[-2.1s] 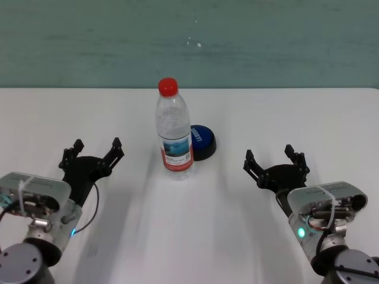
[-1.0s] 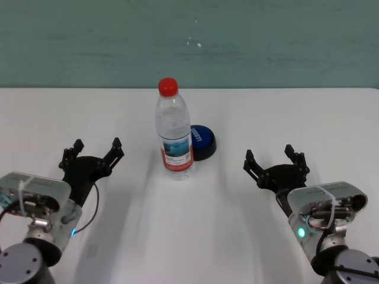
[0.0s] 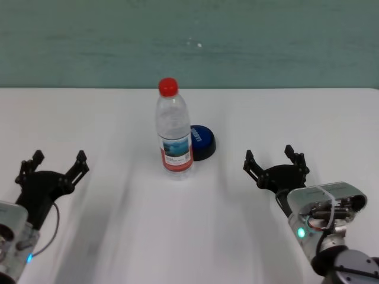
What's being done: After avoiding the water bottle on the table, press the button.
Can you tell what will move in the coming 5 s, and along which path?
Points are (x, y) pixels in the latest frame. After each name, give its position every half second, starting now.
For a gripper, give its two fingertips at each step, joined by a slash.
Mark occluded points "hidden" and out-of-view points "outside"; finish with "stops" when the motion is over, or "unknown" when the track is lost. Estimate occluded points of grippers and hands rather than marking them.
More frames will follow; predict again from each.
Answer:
robot's left gripper: (34, 144)/(77, 151) (36, 153)/(79, 162) (50, 154)/(92, 165) (74, 149)/(114, 162) (99, 144)/(137, 162) (111, 140)/(146, 160) (118, 135)/(151, 156) (120, 134)/(153, 154) (120, 133)/(153, 154) (108, 128)/(142, 151) (88, 115)/(121, 140)

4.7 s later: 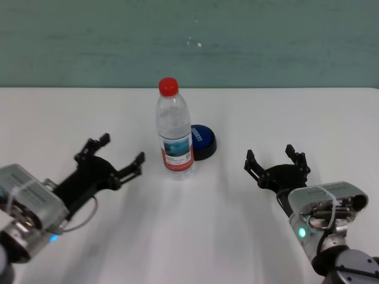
robot's left gripper: (99, 124)/(133, 147) (83, 110)/(116, 136) (75, 99)/(107, 125) (72, 89)/(103, 115) (86, 79)/(114, 105) (103, 71)/(130, 97) (118, 66)/(143, 92) (130, 62)/(154, 89) (129, 62)/(153, 89) (100, 65)/(128, 89) (57, 71)/(91, 94)

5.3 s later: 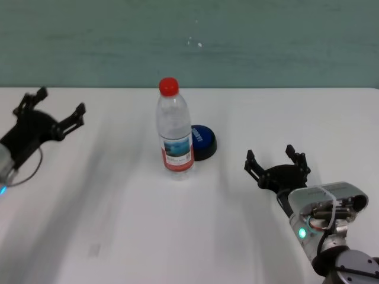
robot's left gripper: (38, 81)/(76, 102) (29, 102)/(70, 122) (51, 113)/(91, 133) (87, 116)/(124, 137) (110, 118)/(147, 140) (117, 126)/(154, 148) (117, 138)/(154, 160) (112, 149)/(148, 170) (113, 150)/(149, 170) (117, 148)/(153, 167) (116, 147)/(152, 166)

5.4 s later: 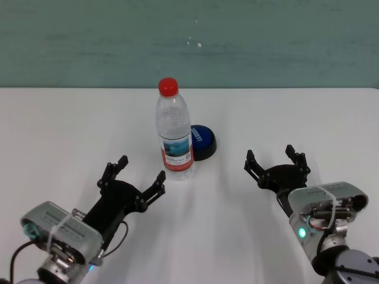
robot's right gripper: (249, 148)/(286, 144) (247, 147)/(284, 142) (245, 140)/(283, 131) (240, 143)/(277, 130) (234, 160)/(269, 144) (229, 164)/(263, 148) (222, 161)/(256, 144) (229, 172)/(262, 153) (240, 178)/(274, 158) (245, 173)/(279, 153) (250, 166)/(285, 148)

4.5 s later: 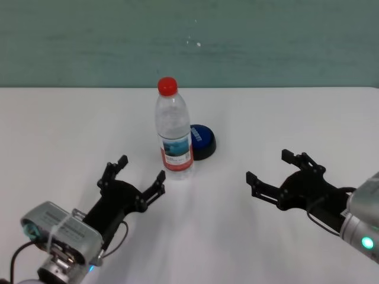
robot's right gripper: (245, 173)/(279, 153) (250, 166)/(285, 148) (254, 165)/(289, 146) (274, 158)/(310, 139) (288, 143)/(324, 124) (282, 127)/(317, 110) (275, 120)/(307, 103) (263, 115)/(293, 99) (250, 111)/(279, 95) (239, 107)/(268, 92) (226, 106)/(254, 90)

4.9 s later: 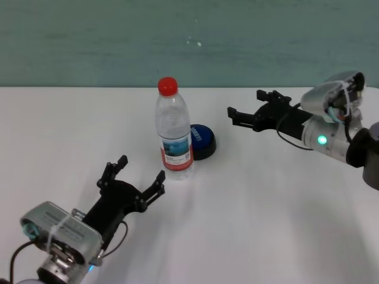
robot's right gripper: (229, 106)/(256, 90) (220, 106)/(247, 90) (219, 105)/(246, 90) (215, 108)/(241, 94) (209, 115)/(234, 101) (208, 122)/(233, 108) (206, 127)/(231, 114) (204, 130)/(229, 116) (203, 132)/(228, 118) (201, 130)/(225, 116) (200, 119)/(225, 104)

